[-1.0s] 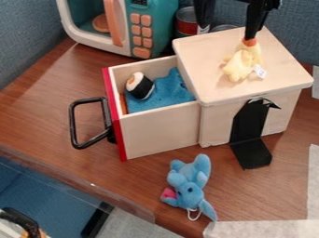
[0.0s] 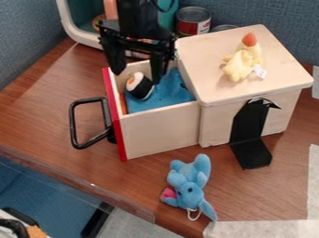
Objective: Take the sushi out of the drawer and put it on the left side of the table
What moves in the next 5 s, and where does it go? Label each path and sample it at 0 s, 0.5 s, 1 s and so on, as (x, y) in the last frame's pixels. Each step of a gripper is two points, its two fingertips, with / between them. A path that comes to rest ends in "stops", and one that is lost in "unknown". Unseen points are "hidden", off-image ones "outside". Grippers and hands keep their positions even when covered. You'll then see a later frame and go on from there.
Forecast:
toy sushi roll: (140, 86) (140, 86) (140, 86) (140, 85) (141, 84) (141, 84) (141, 85) (140, 84) (135, 69) (88, 53) (60, 64)
black robot gripper: (118, 75)/(157, 83) (115, 77)/(152, 89) (110, 79)/(145, 93) (123, 75)/(160, 87) (129, 72)/(167, 83) (124, 74)/(162, 84) (123, 85)/(159, 93) (124, 91)/(153, 96) (120, 74)/(143, 78) (70, 61)/(90, 63) (46, 71)/(59, 76)

